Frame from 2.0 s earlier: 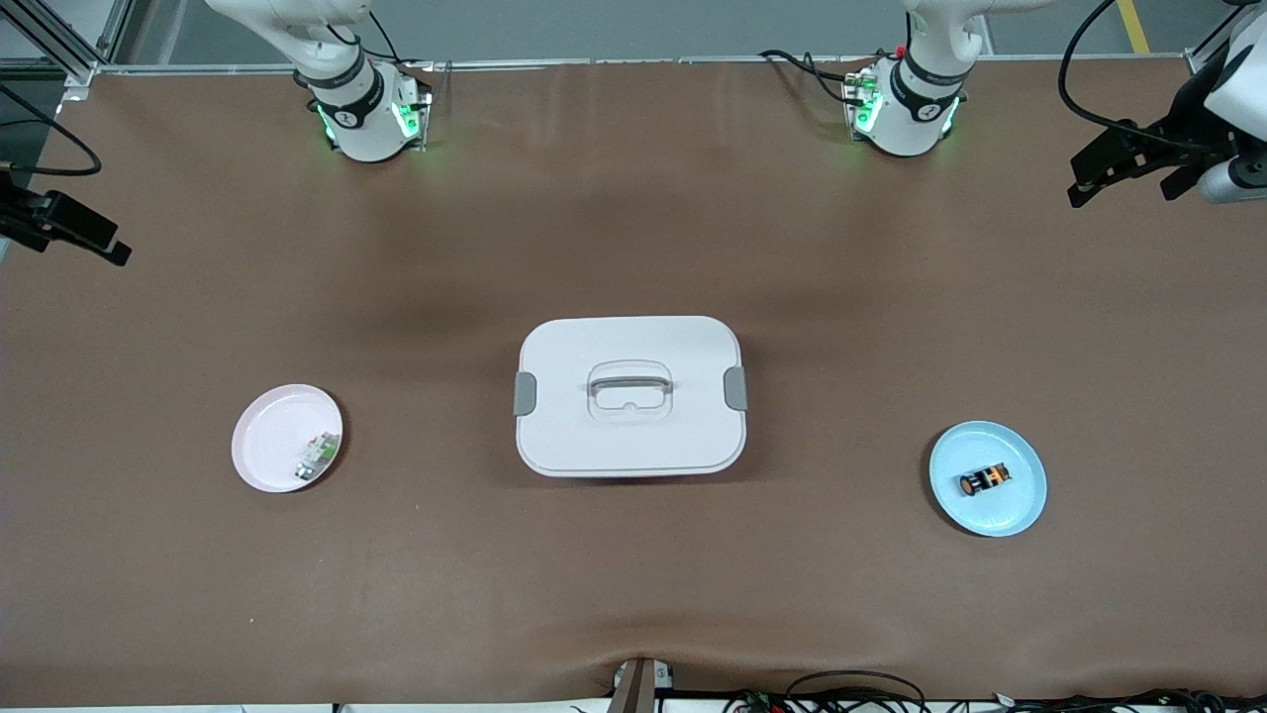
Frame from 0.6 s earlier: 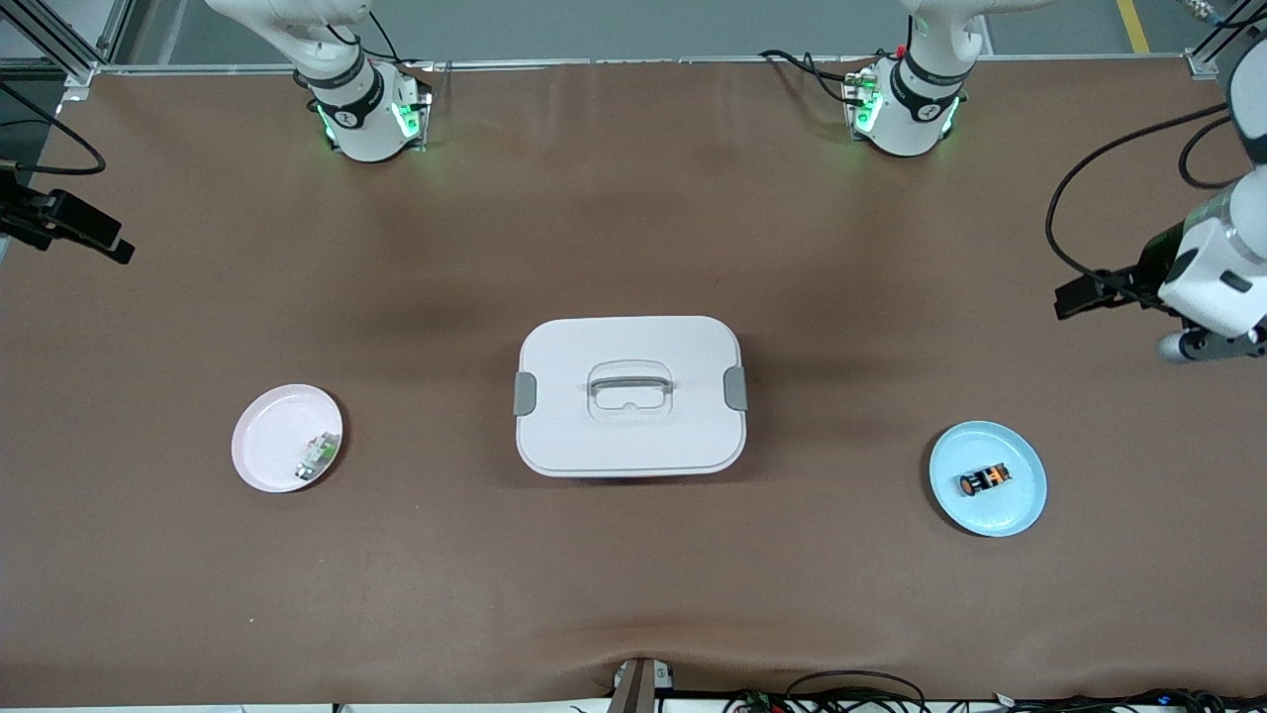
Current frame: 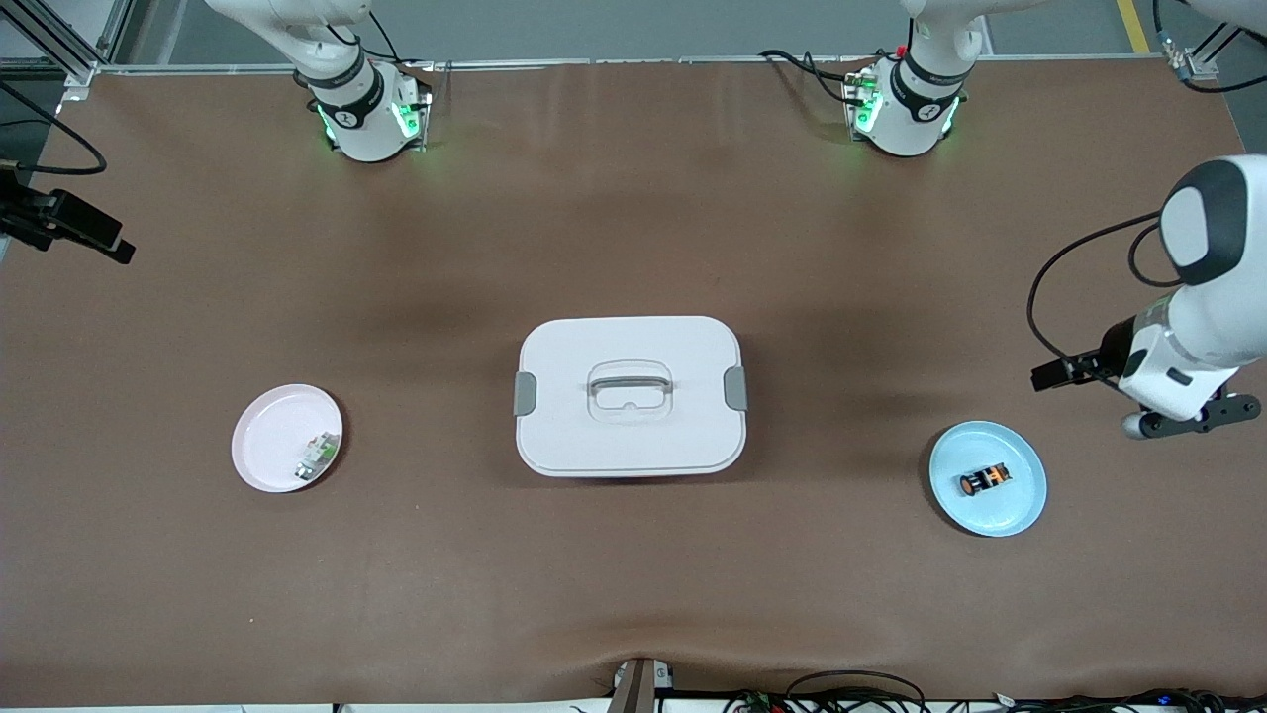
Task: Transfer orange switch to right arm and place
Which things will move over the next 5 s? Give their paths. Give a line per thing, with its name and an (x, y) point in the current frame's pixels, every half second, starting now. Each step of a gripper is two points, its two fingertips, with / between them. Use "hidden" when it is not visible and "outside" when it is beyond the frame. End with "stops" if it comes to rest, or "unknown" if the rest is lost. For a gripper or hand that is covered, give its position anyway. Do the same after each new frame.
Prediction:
orange and black switch: (984, 479) (984, 479) (984, 479) (984, 479) (984, 479) (984, 479) (979, 476) (954, 461) (890, 431) (796, 385) (708, 336)
robot's left gripper: (1038, 385)/(1102, 371) (1009, 430)/(1064, 415) (985, 462)/(1036, 449) (975, 478)/(1024, 464) (972, 487)/(1019, 474) (965, 490)/(1012, 476) (969, 490)/(1004, 480) (952, 474)/(988, 462) (875, 446)/(905, 422) (782, 408)/(805, 370) (698, 365)/(711, 317)
robot's right gripper: (54, 244)/(128, 256) (54, 244)/(128, 256) (55, 245)/(130, 257) (55, 245)/(131, 257) (56, 245)/(131, 257) (57, 246)/(132, 258) (57, 246)/(132, 258) (59, 247)/(134, 259) (66, 252)/(140, 263) (89, 263)/(163, 272) (197, 278)/(264, 277)

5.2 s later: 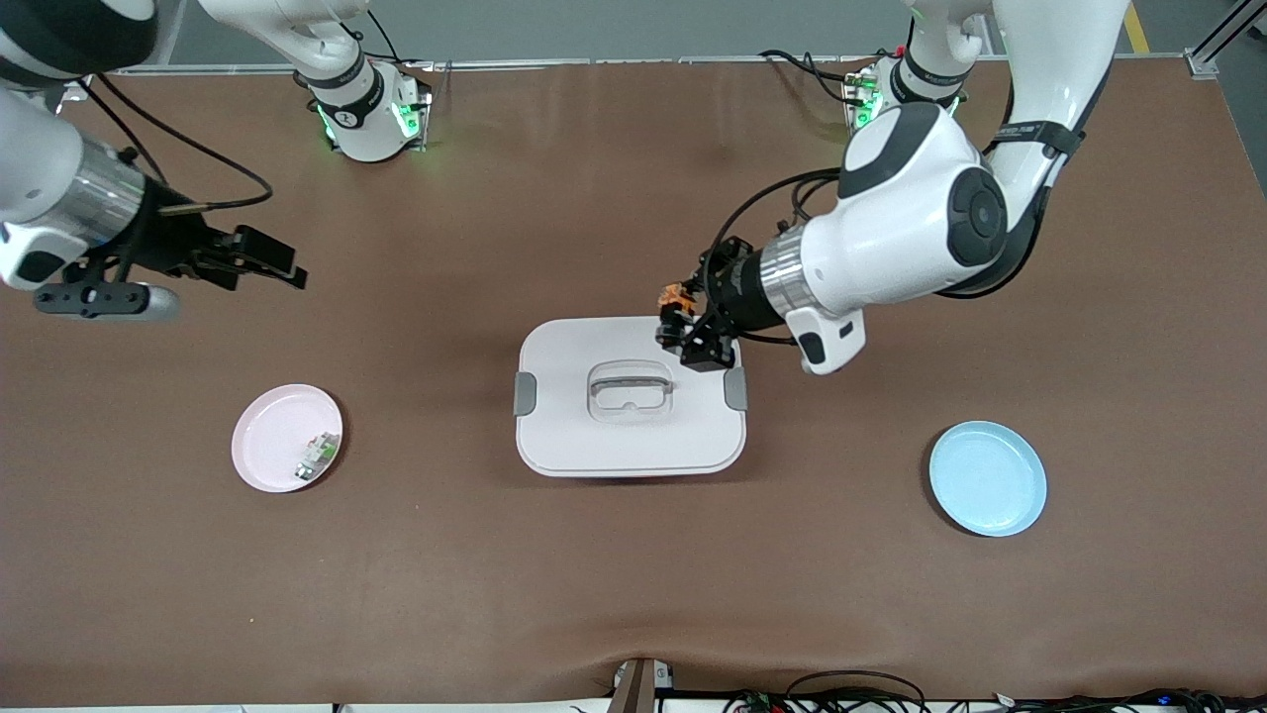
orange and black switch: (675, 317) (627, 284) (593, 263) (584, 261) (582, 265) stops
robot's left gripper: (668, 346)/(677, 294) (620, 315)/(626, 262) (586, 291)/(594, 239) (580, 289)/(587, 237) (579, 295)/(585, 243) stops
robot's right gripper: (239, 282)/(303, 281) (361, 285)/(422, 284) (420, 311)/(467, 319) (496, 302)/(540, 320) (527, 278)/(576, 288) (537, 265)/(589, 265) (539, 261)/(591, 259) (545, 261)/(597, 259) (550, 258)/(602, 254) (554, 257)/(606, 255) (580, 257)/(603, 255)

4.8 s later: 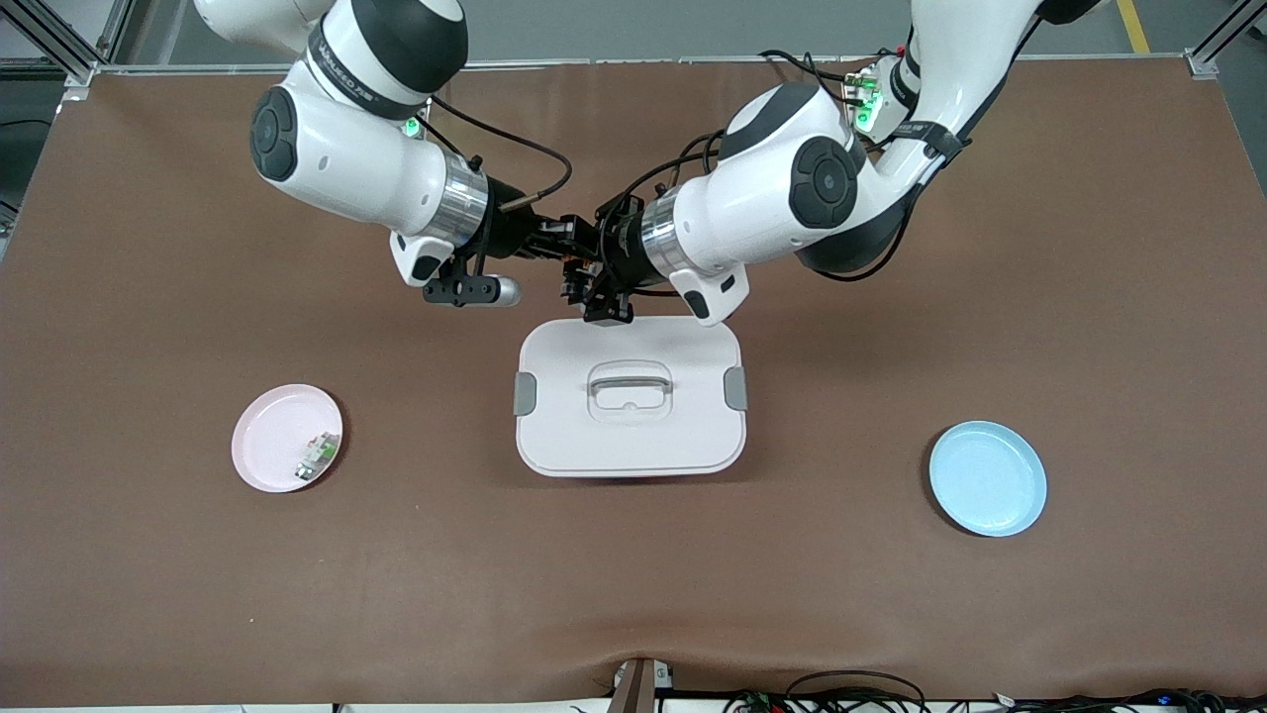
orange and black switch: (576, 273) (576, 273) (572, 273) (519, 283) (407, 313) (325, 339) (275, 366) (251, 387) (242, 409) (249, 421) (259, 428)
robot's left gripper: (574, 301)/(579, 249) (574, 301)/(579, 249) (575, 309)/(583, 241) (600, 333)/(608, 266) (696, 370)/(719, 310) (842, 391)/(885, 338) (982, 395)/(1040, 352) (1040, 359)/(1114, 330) (1071, 298)/(1155, 280) (1061, 250)/(1147, 240) (1054, 247)/(1139, 238)
robot's right gripper: (576, 257)/(605, 255) (580, 257)/(603, 255) (578, 257)/(601, 255) (523, 266)/(547, 263) (396, 299)/(422, 288) (307, 328)/(332, 310) (254, 365)/(276, 344) (227, 391)/(248, 370) (218, 418)/(236, 396) (230, 428)/(247, 406) (238, 437)/(252, 415)

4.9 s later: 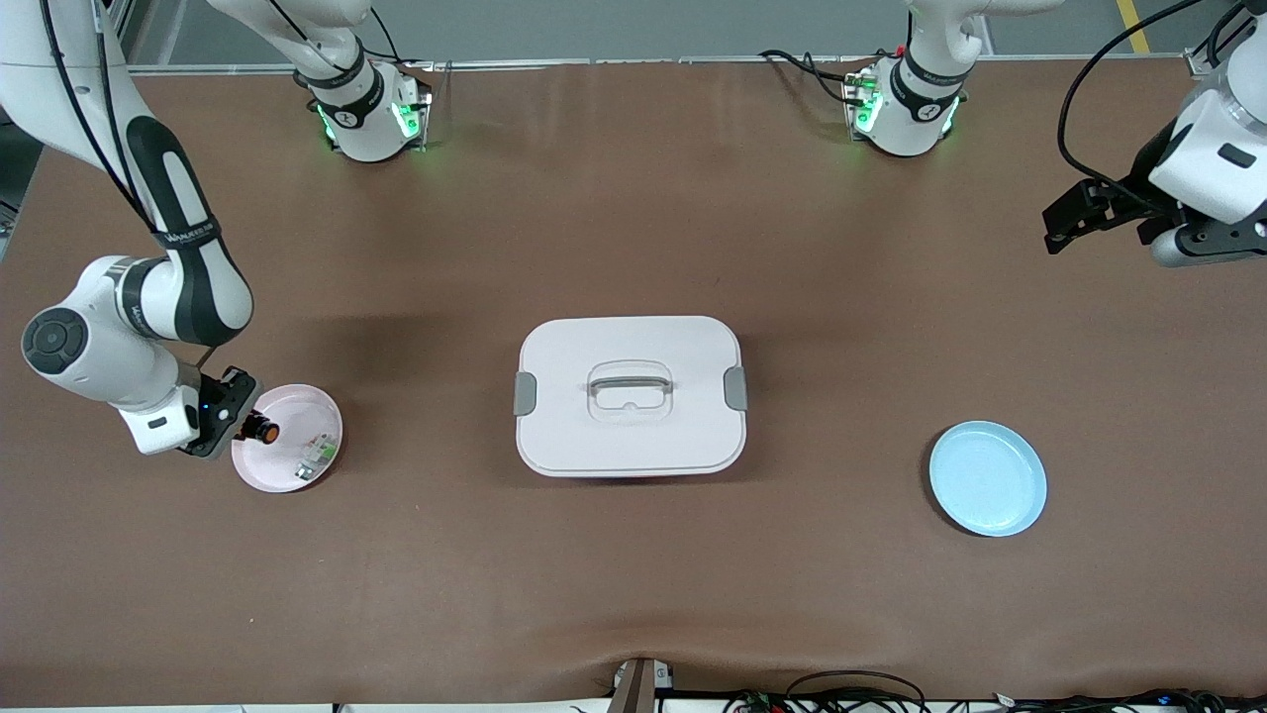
orange and black switch: (257, 428) (268, 429) (278, 429) stops
robot's left gripper: (1051, 247)/(1136, 238) (1052, 247)/(1136, 238) (1059, 245)/(1144, 241) (1066, 242)/(1152, 241) (1067, 242)/(1153, 241) (1067, 242)/(1153, 241) (1067, 242)/(1153, 241) (1069, 238)/(1156, 237) (1076, 230)/(1163, 228) stops
robot's right gripper: (237, 436)/(251, 414) (250, 440)/(262, 419) (263, 439)/(275, 418) (266, 440)/(279, 418) (255, 452)/(282, 405) (253, 445)/(279, 398) (239, 438)/(271, 392) (222, 425)/(269, 396) (204, 415)/(257, 416) (194, 421)/(245, 434) (165, 427)/(223, 426)

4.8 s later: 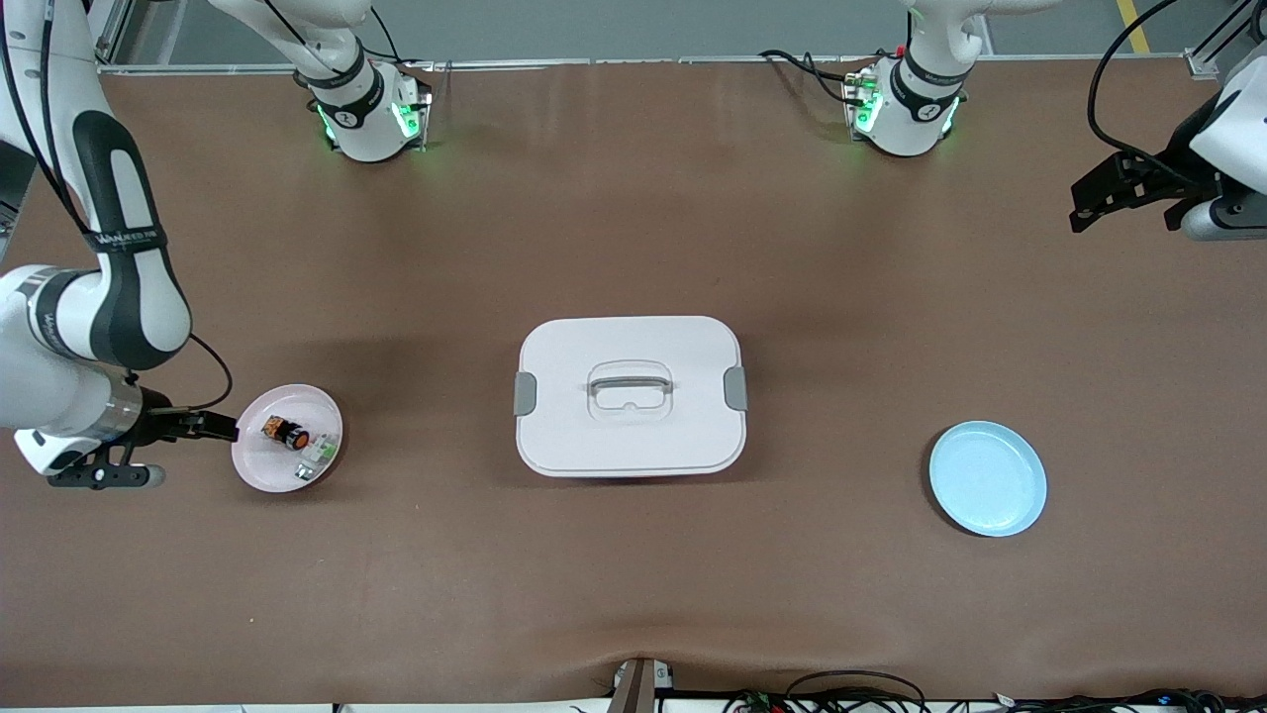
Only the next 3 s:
robot's right gripper: (174, 434)/(230, 434) (158, 406)/(218, 409) (124, 362)/(190, 364) (90, 291)/(163, 292) (62, 239)/(140, 241) (33, 239)/(114, 242) (24, 271)/(105, 274)

